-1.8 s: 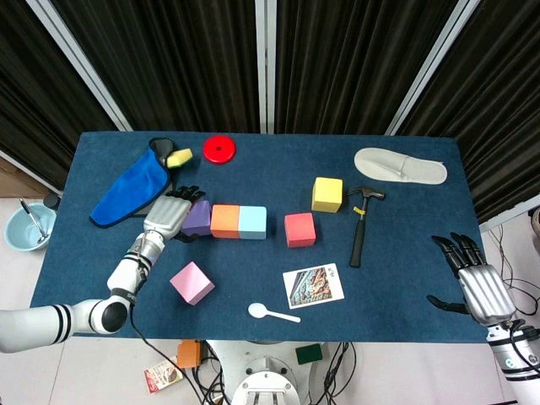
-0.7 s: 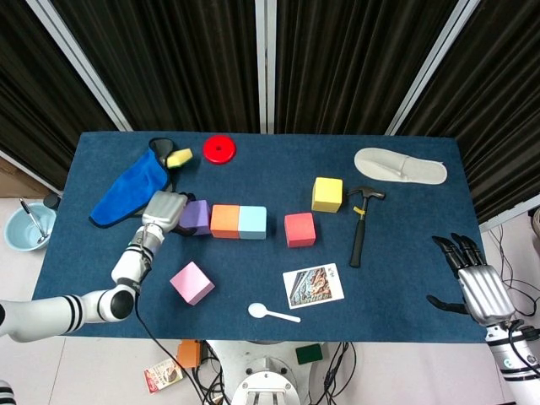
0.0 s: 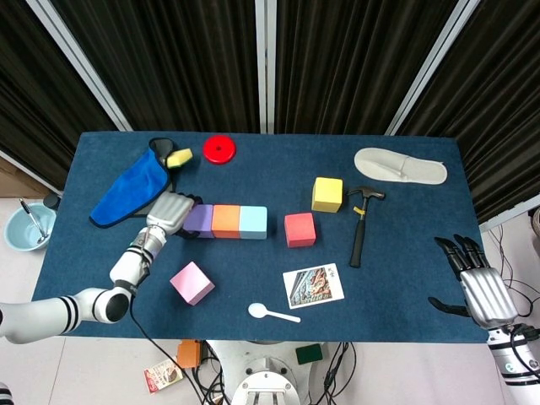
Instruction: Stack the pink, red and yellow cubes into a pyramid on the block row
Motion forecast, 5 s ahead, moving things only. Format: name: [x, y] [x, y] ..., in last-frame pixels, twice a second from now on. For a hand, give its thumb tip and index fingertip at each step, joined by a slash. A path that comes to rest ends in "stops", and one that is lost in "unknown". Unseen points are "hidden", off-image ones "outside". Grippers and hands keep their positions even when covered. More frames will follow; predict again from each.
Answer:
left hand: [199, 234]/[202, 202] [201, 233]/[203, 201] [202, 233]/[205, 200] [202, 234]/[207, 198] [189, 233]/[195, 193] [175, 229]/[184, 187] [184, 226]/[196, 183] [182, 224]/[193, 182] [170, 233]/[183, 193] [170, 269]/[195, 234] [175, 292]/[204, 260]
right hand: [429, 299]/[435, 238] [430, 298]/[436, 238] [430, 297]/[437, 238] [430, 297]/[437, 237] [428, 296]/[435, 236] [426, 295]/[433, 235] [426, 295]/[433, 235] [428, 293]/[433, 233] [424, 291]/[429, 231] [420, 293]/[423, 233] [420, 298]/[424, 237]

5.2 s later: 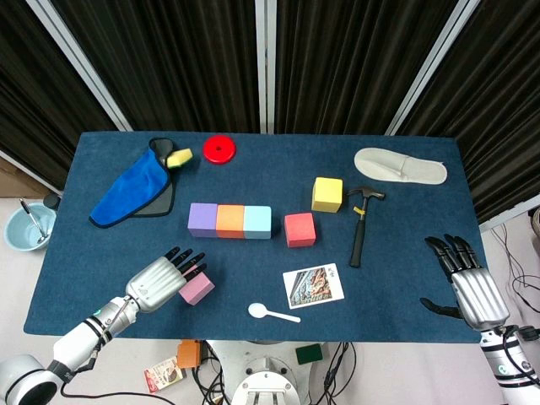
pink cube: [192, 283] [192, 283] [193, 260] [210, 218] [216, 209] stops
left hand: [177, 297]/[206, 266] [179, 299]/[210, 272] [183, 275]/[201, 242] [209, 234]/[214, 197] [218, 224]/[217, 187] [218, 224]/[219, 188] [217, 223]/[222, 188] [216, 224]/[220, 189] stops

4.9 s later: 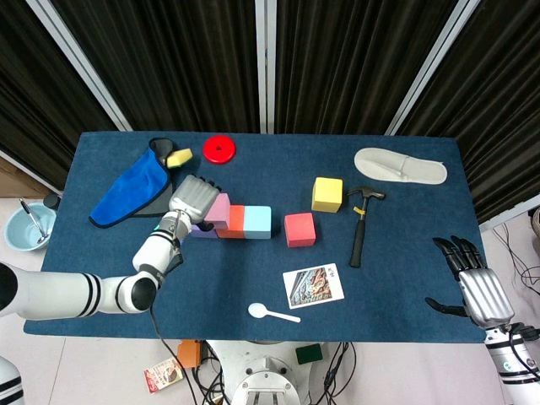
left hand: [213, 226]/[221, 190] [213, 227]/[224, 186] [219, 227]/[229, 186] [220, 224]/[227, 188] [220, 224]/[226, 189] [219, 226]/[228, 190] [206, 223]/[220, 181] [170, 231]/[177, 189] [181, 232]/[190, 190] [188, 230]/[201, 189] [174, 223]/[180, 182]
right hand: [425, 299]/[433, 239] [426, 299]/[435, 239] [425, 300]/[433, 240] [425, 299]/[433, 239] [425, 299]/[434, 239] [425, 299]/[433, 239] [426, 298]/[434, 238] [429, 295]/[438, 233] [426, 295]/[433, 234] [427, 296]/[435, 235] [401, 285]/[395, 225]

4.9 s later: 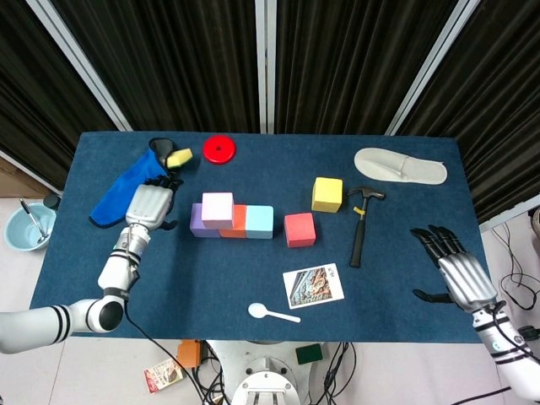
red cube: [300, 230] [300, 230] [300, 230] [300, 229] [302, 209] [270, 206] [254, 209] [247, 210] stops
left hand: [177, 222]/[183, 181] [162, 227]/[166, 184] [161, 230]/[165, 187] [158, 232]/[162, 189] [149, 237]/[156, 195] [149, 243]/[158, 200] [149, 245]/[157, 203] stops
right hand: [413, 291]/[411, 230] [353, 262]/[329, 205] [318, 246]/[298, 206] [312, 243]/[297, 209] [313, 225]/[301, 189] [280, 222]/[270, 185] [264, 224]/[253, 186] [258, 225]/[248, 187] [255, 226]/[245, 188] stops

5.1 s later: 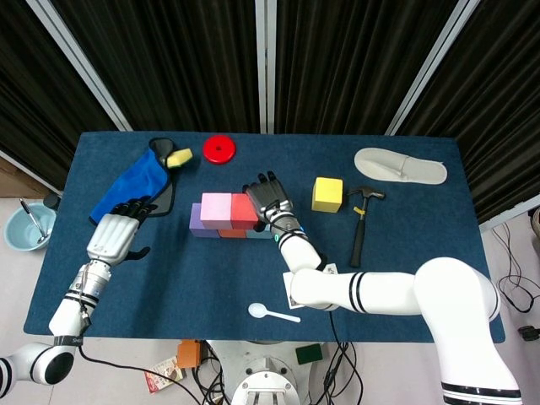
yellow cube: [327, 195] [327, 195] [327, 195] [327, 195] [327, 195] [327, 195] [327, 195] [327, 195] [327, 195] [324, 192] [301, 186]
left hand: [149, 248]/[157, 206] [150, 248]/[159, 206] [150, 247]/[159, 205] [148, 248]/[155, 206] [148, 248]/[155, 206] [147, 249]/[154, 207] [146, 250]/[154, 208] [150, 250]/[157, 209] [149, 251]/[155, 210] [141, 253]/[146, 211] [133, 257]/[137, 215]
right hand: [255, 228]/[243, 189] [262, 229]/[247, 180] [278, 220]/[262, 171] [263, 219]/[250, 173] [262, 219]/[248, 172] [261, 217]/[246, 170] [278, 216]/[261, 168] [321, 211]/[307, 164] [340, 208]/[330, 166] [333, 206]/[325, 169] [311, 201]/[302, 162]

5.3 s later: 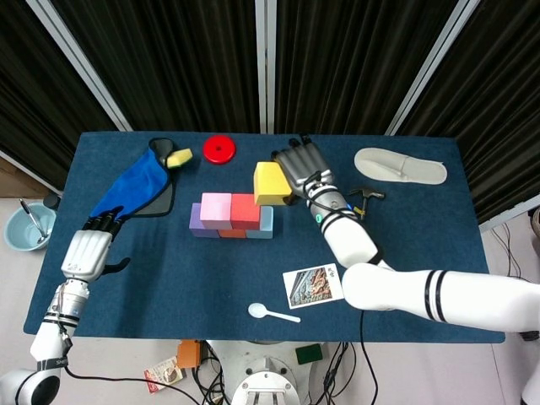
yellow cube: [273, 183] [240, 193] [230, 197] stops
right hand: [283, 200]/[273, 156] [250, 208]/[238, 165] [239, 213]/[226, 170] [237, 214]/[223, 172] [238, 214]/[224, 172] [238, 214]/[224, 172] [238, 214]/[223, 169] [238, 213]/[224, 169] [238, 213]/[225, 170] [238, 214]/[223, 168] [238, 215]/[221, 165]

